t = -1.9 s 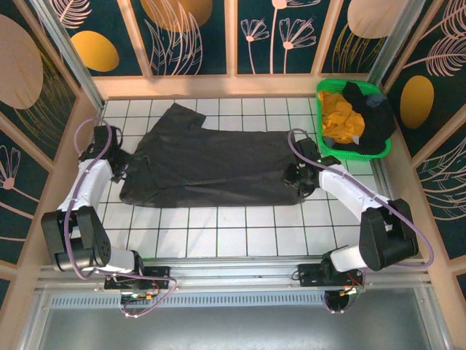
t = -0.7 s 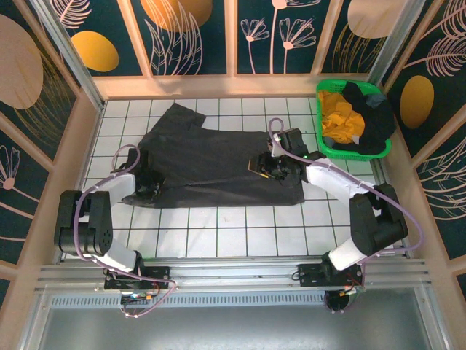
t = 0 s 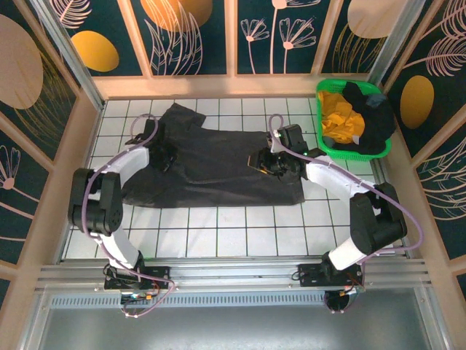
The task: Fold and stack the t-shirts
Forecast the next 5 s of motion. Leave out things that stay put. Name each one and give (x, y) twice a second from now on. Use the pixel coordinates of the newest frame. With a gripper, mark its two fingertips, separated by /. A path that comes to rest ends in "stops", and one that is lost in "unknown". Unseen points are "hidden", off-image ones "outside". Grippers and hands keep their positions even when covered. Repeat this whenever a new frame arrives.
robot's left gripper: (174, 160)/(174, 160) (182, 160)/(182, 160) (157, 172)/(162, 167) (136, 186)/(138, 184) (118, 178)/(124, 173) (124, 195)/(131, 187) (126, 191)/(129, 188) (123, 188)/(126, 185) (126, 194)/(130, 189) stops
robot's right gripper: (249, 163)/(256, 166) (252, 162)/(258, 166) (272, 178)/(278, 182) (279, 185)/(285, 189) stops

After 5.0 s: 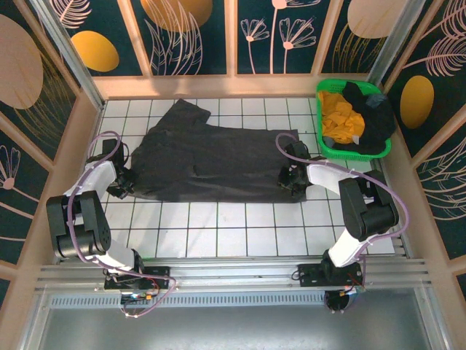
dark grey t-shirt: (211, 161) (211, 161) (211, 161) (211, 161) (211, 160) (211, 160) (211, 160) (211, 165) (208, 183) stops
robot's left gripper: (127, 191)/(129, 189) (126, 192)/(130, 188) (126, 191)/(128, 188) (123, 183)/(123, 183) (121, 185)/(121, 185) (120, 191)/(120, 191) (127, 167)/(135, 162) (151, 183)/(155, 179) (139, 209)/(144, 203) (148, 115)/(155, 110) (155, 120)/(164, 115)
robot's right gripper: (282, 185)/(288, 187) (282, 185)/(288, 187) (282, 185)/(288, 187) (282, 184)/(288, 187) (281, 184)/(287, 186) (281, 183)/(287, 185) (281, 178)/(290, 182) (283, 183)/(291, 185) (284, 203)/(292, 206) (276, 132)/(284, 136) (276, 133)/(284, 138)

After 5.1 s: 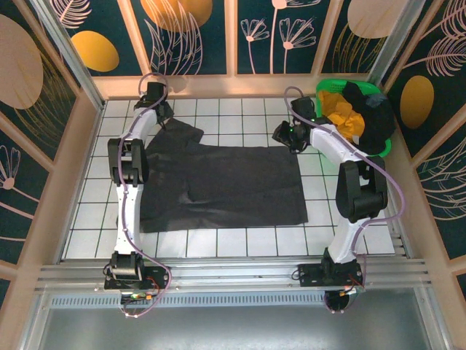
dark grey t-shirt: (208, 184) (208, 184) (208, 184) (208, 184) (208, 184) (208, 184) (209, 186) (210, 191) (211, 201) stops
robot's left gripper: (156, 118)/(166, 112) (166, 118)/(174, 114) (171, 120)/(171, 120) (170, 121)/(170, 121) (171, 113)/(171, 113) (170, 109)/(170, 109) (164, 115)/(164, 115) (138, 155)/(138, 155) (139, 201)/(139, 201) (134, 206)/(134, 206) (135, 219)/(140, 212)
robot's right gripper: (277, 137)/(284, 142) (276, 142)/(284, 147) (282, 137)/(289, 141) (287, 136)/(295, 140) (289, 142)/(296, 146) (291, 145)/(294, 147) (293, 146)/(293, 146) (296, 156)/(296, 156) (300, 180)/(300, 180) (302, 179)/(304, 179) (301, 173)/(304, 175)

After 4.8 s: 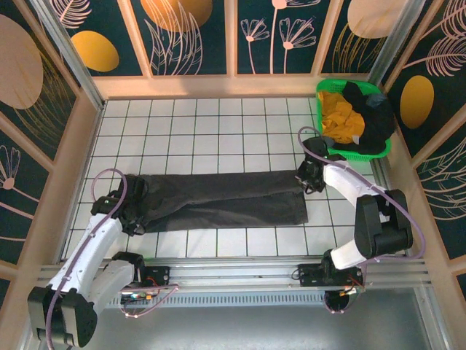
dark grey t-shirt: (211, 202) (211, 202) (211, 192) (210, 180) (210, 172) stops
robot's left gripper: (136, 218)/(136, 218) (137, 193)/(144, 184) (138, 186)/(142, 180) (137, 159)/(142, 151) (163, 159)/(170, 153) (167, 171)/(174, 167) (177, 170)/(177, 170) (191, 189)/(191, 189) (182, 185)/(188, 181) (136, 183)/(142, 176) (141, 182)/(146, 177)
robot's right gripper: (303, 179)/(309, 183) (295, 181)/(295, 181) (294, 183)/(297, 186) (288, 153)/(292, 156) (264, 153)/(274, 157) (264, 155)/(273, 160) (264, 155)/(273, 160) (264, 156)/(273, 161) (262, 159)/(271, 164) (268, 155)/(276, 160) (271, 159)/(278, 164)

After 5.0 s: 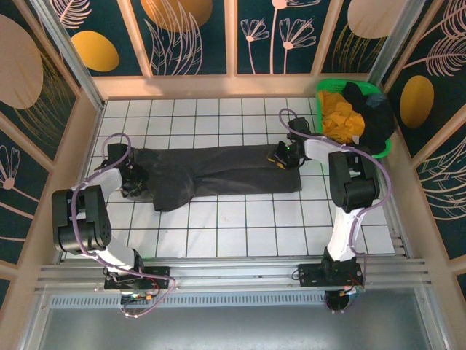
dark grey t-shirt: (209, 173) (209, 173) (209, 172) (210, 171) (210, 171) (213, 169) (228, 162) (244, 160) (243, 163) stops
robot's left gripper: (141, 182)/(146, 177) (145, 182)/(145, 182) (135, 164)/(135, 164) (135, 163)/(135, 163) (126, 166)/(136, 159) (151, 161)/(156, 156) (174, 159)/(178, 153) (225, 114)/(228, 110) (226, 116)/(233, 107) (210, 168)/(219, 163) (210, 230)/(221, 226)
robot's right gripper: (271, 159)/(278, 164) (271, 159)/(278, 164) (272, 160)/(278, 164) (272, 160)/(278, 164) (272, 159)/(278, 163) (278, 154)/(286, 157) (287, 164)/(293, 166) (266, 207)/(272, 210) (251, 206)/(262, 210) (273, 215)/(285, 219) (270, 223)/(271, 223)

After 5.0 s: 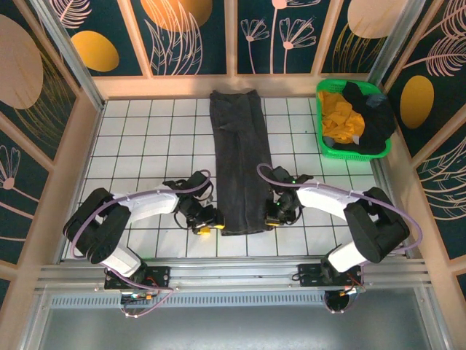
dark grey t-shirt: (243, 164) (242, 167) (242, 171) (241, 154) (240, 143) (240, 141) (240, 141) (240, 141) (240, 146) (240, 159) (239, 144)
robot's left gripper: (210, 231)/(221, 226) (214, 232)/(223, 228) (217, 235)/(217, 235) (221, 190)/(221, 190) (219, 148)/(219, 148) (206, 157)/(213, 148) (215, 186)/(221, 177) (218, 179)/(219, 178) (215, 186)/(215, 186) (209, 188)/(209, 188) (213, 132)/(213, 132)
robot's right gripper: (270, 223)/(270, 223) (271, 233)/(271, 233) (269, 235)/(269, 235) (265, 187)/(266, 187) (265, 144)/(265, 144) (268, 140)/(279, 147) (265, 179)/(275, 187) (266, 181)/(266, 182) (266, 187)/(266, 187) (264, 198)/(264, 198) (263, 143)/(263, 143)

